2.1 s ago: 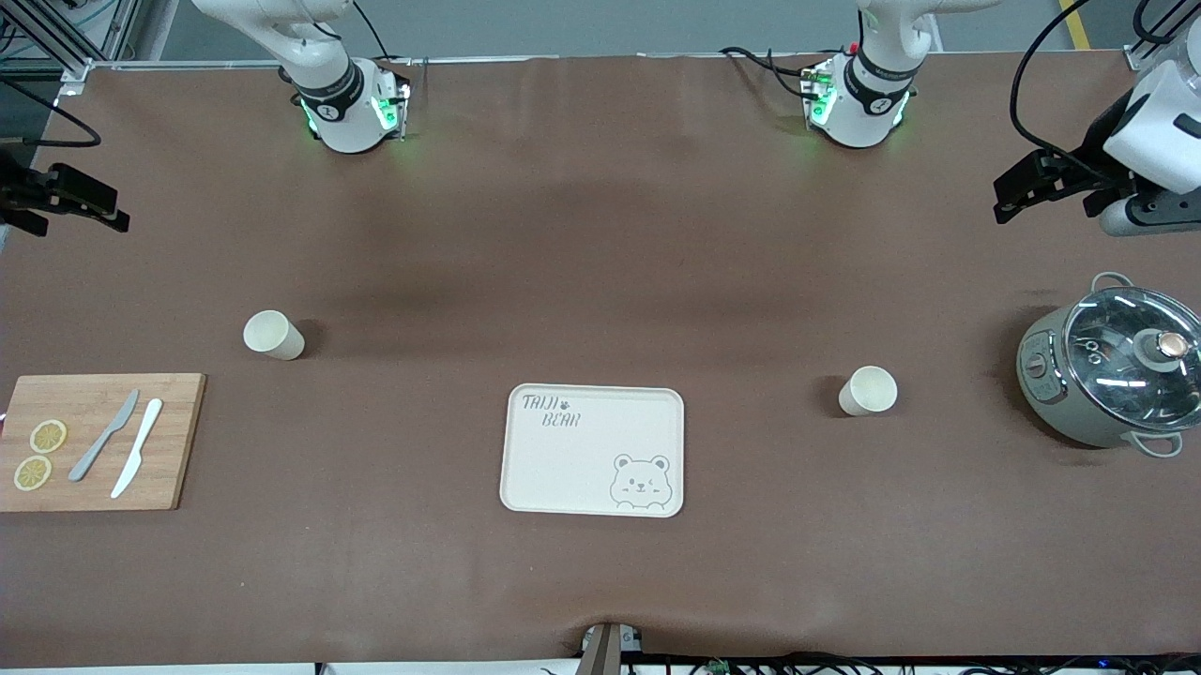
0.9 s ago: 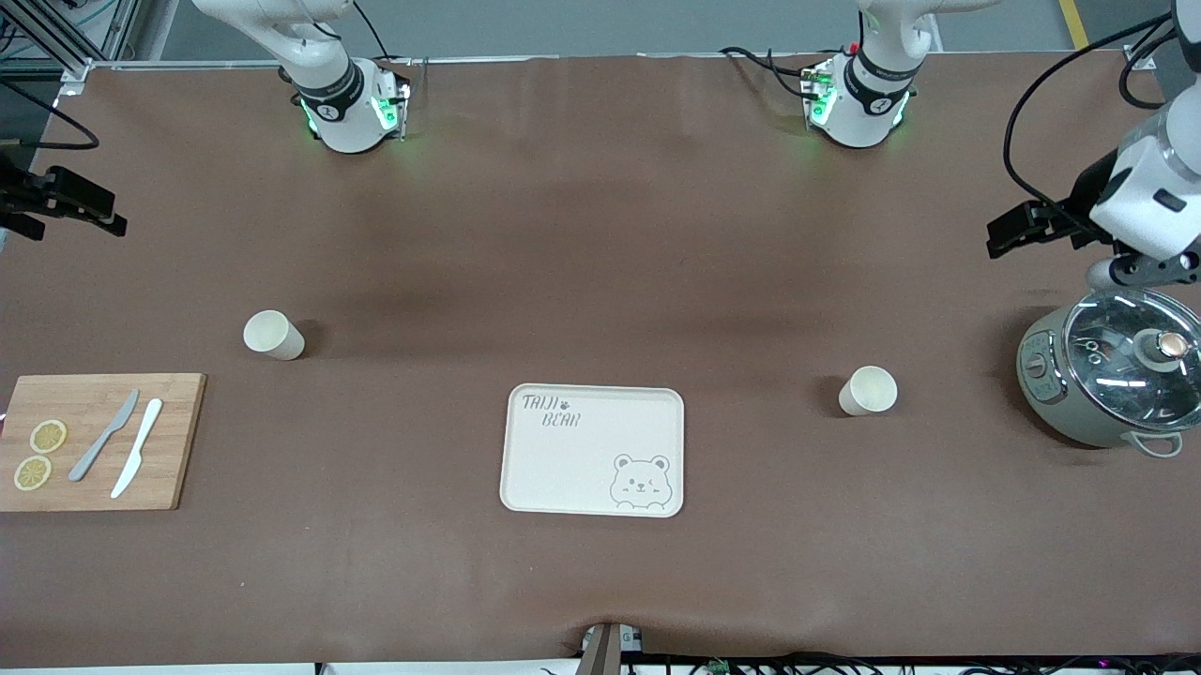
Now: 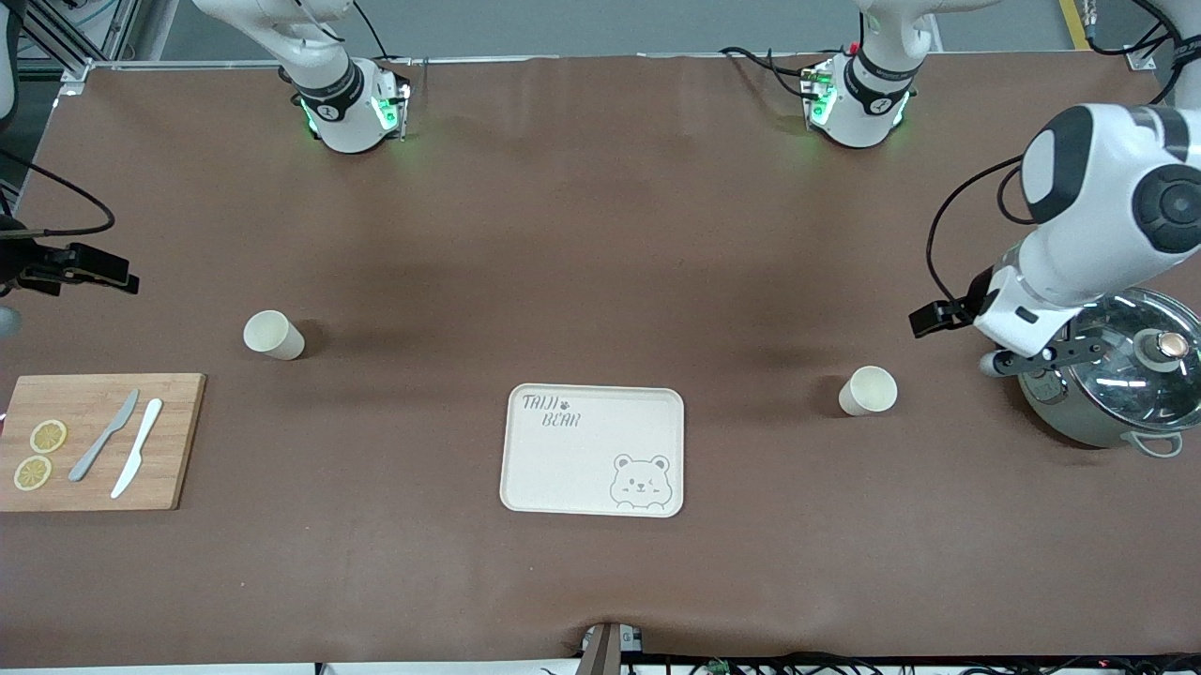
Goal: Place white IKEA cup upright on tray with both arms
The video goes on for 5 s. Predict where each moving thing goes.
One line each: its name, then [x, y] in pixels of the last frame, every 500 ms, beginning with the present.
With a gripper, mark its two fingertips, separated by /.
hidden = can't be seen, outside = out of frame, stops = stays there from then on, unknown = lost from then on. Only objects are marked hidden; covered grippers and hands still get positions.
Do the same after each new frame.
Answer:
white cup: [274, 336] [274, 336] [274, 336] [274, 336] [274, 336] [274, 336] [274, 334] [276, 346] [279, 365] [366, 387] [459, 410]
white cup: [867, 392] [867, 392] [866, 391] [865, 390] [867, 400] [846, 420] [796, 438] [741, 451] [688, 461] [672, 462] [663, 465]
robot's left gripper: [918, 332]/[978, 322] [892, 353]/[945, 344] [885, 373]/[927, 365] [874, 385]/[895, 381] [887, 396]/[889, 396] [865, 414]/[867, 414] [817, 436]/[819, 435] [758, 438]/[759, 437] [698, 447]/[699, 446] [680, 450]/[681, 449] [671, 455]/[686, 443]
robot's right gripper: [62, 288]/[134, 286] [62, 317]/[128, 319] [124, 348]/[182, 350] [184, 350]/[234, 354] [206, 342]/[248, 345] [231, 329]/[262, 332] [254, 331]/[255, 331] [229, 341]/[231, 341] [253, 359]/[255, 360] [345, 376]/[347, 376] [446, 398]/[447, 399]

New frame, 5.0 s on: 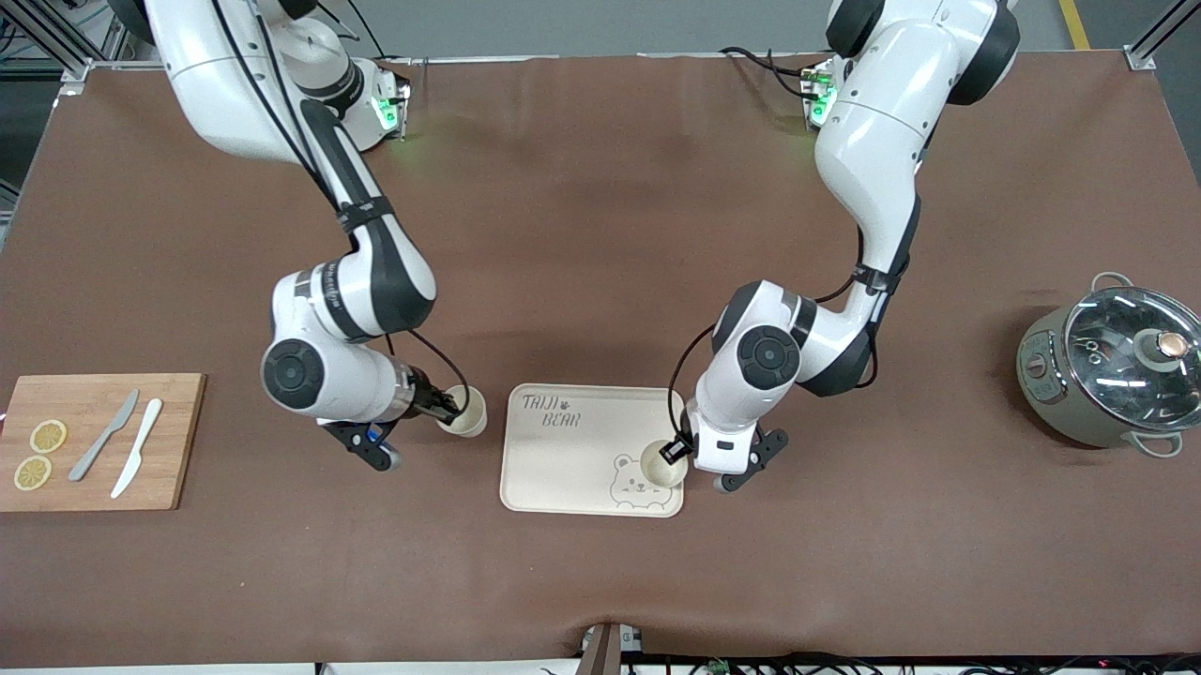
white cup: [462, 411] [490, 411] [518, 412] [530, 414] stops
robot's left gripper: [670, 456]/[686, 443] [704, 471]/[747, 437] [820, 454]/[876, 424] [945, 422]/[1009, 397] [1034, 377]/[1105, 354] [1048, 340]/[1123, 317] [1042, 305]/[1117, 283] [1036, 283]/[1111, 263] [1028, 302]/[1101, 282] stops
robot's right gripper: [448, 399]/[449, 399] [498, 406]/[499, 407] [518, 403]/[523, 408] [485, 388]/[517, 421] [379, 374]/[421, 415] [244, 319]/[293, 351] [117, 291]/[179, 300] [57, 230]/[134, 228] [46, 230]/[127, 226] stops

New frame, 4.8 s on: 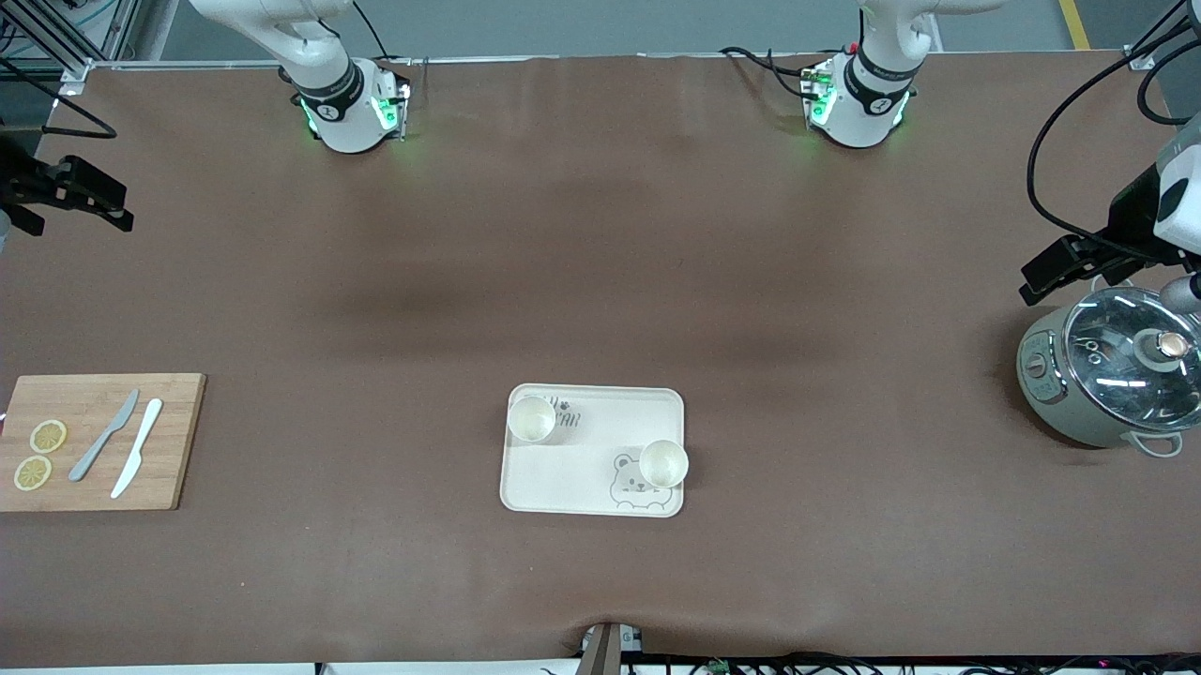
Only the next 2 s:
robot's left gripper: [1028, 299]/[1102, 281] [999, 286]/[1075, 276] [994, 277]/[1072, 268] [997, 274]/[1077, 270] [1008, 274]/[1089, 269]

